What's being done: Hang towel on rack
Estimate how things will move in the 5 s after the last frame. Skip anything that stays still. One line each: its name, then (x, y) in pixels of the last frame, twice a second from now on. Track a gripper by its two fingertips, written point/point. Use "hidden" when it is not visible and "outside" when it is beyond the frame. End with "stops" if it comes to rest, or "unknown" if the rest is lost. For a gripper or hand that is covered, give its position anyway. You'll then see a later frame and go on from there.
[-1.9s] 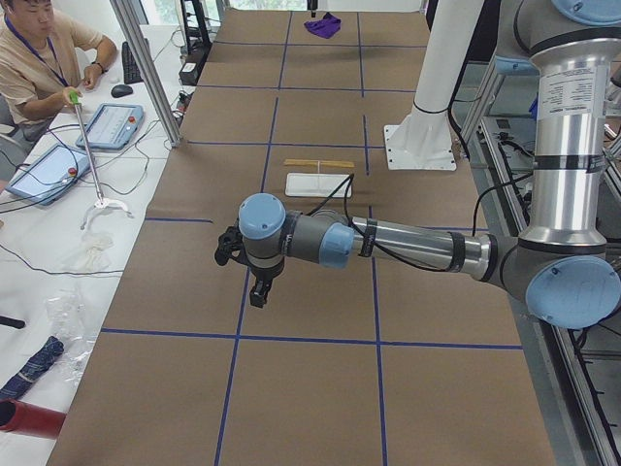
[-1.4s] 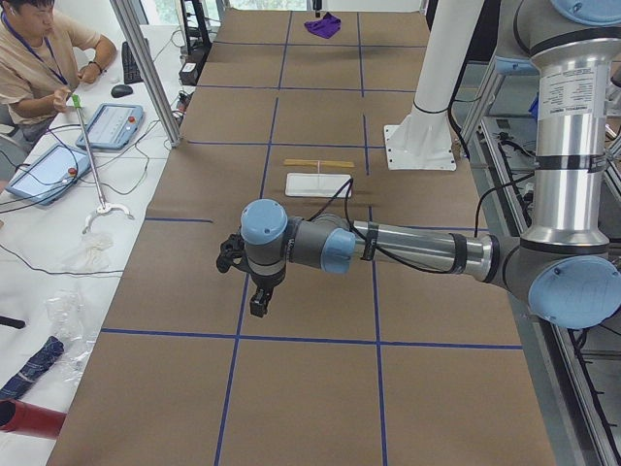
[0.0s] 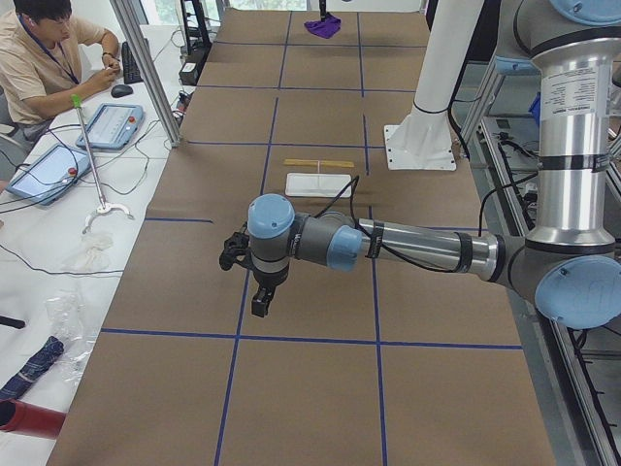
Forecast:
purple towel: (323, 26) (323, 26) (323, 26) (323, 26) (322, 25) (321, 23) (315, 33) (305, 55) (297, 82) (302, 101) (309, 116)
robot's left gripper: (264, 312)/(278, 282) (263, 307)/(278, 277) (263, 307)/(278, 277) (263, 307)/(278, 276) (263, 306)/(278, 276) (262, 304)/(277, 274) (258, 281)/(268, 250) (255, 230)/(259, 200) (267, 157)/(261, 131) (290, 120)/(278, 99) (305, 106)/(291, 87)
robot's right gripper: (323, 18)/(322, 9) (325, 19)/(324, 9) (326, 14)/(326, 5) (331, 14)/(331, 8) (323, 9)/(323, 9) (316, 1)/(316, 1) outside (298, 20)/(298, 20) (294, 47)/(294, 47) (306, 75)/(306, 75) (310, 82)/(310, 82)

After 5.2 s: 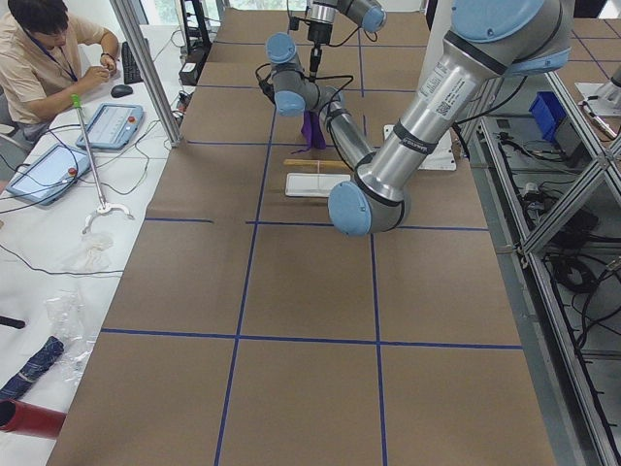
purple towel: (312, 122) (312, 123) (311, 125) (312, 130) (315, 146) (310, 159) (309, 168) (308, 172) stops
robot's left gripper: (310, 103)/(297, 86) (314, 100)/(305, 88) (310, 95)/(310, 94) (311, 99)/(311, 99) (316, 116)/(316, 115) (303, 143)/(303, 143) (298, 170)/(299, 169) (298, 190)/(298, 189) (297, 213)/(300, 193) (274, 254)/(285, 229) (253, 307)/(269, 278)
robot's right gripper: (311, 82)/(311, 82) (310, 82)/(310, 82) (310, 81)/(310, 81) (309, 78)/(309, 76) (310, 66)/(309, 62) (308, 66)/(307, 61) (306, 66)/(306, 61) (305, 66)/(305, 61) (300, 63)/(301, 56) (292, 46)/(292, 37) (290, 20)/(288, 11)

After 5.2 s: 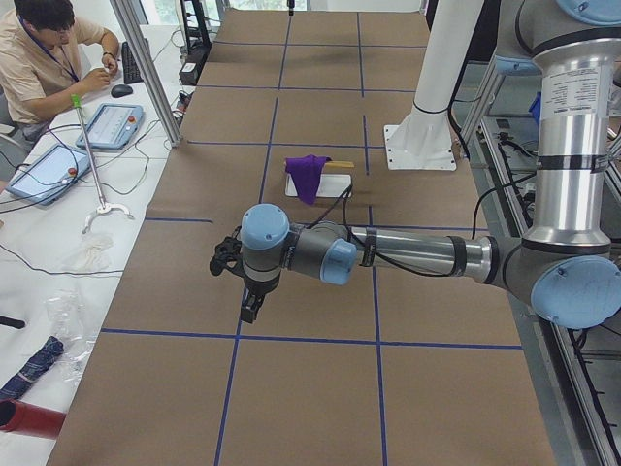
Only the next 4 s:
robot's left gripper: (252, 316)/(268, 285) (253, 316)/(263, 283) (267, 323)/(276, 290) (274, 328)/(282, 294) (275, 325)/(283, 291) (270, 315)/(280, 282) (269, 323)/(280, 291) (271, 328)/(282, 296) (272, 328)/(283, 296)
robot's right gripper: (290, 12)/(288, 4) (297, 6)/outside stops

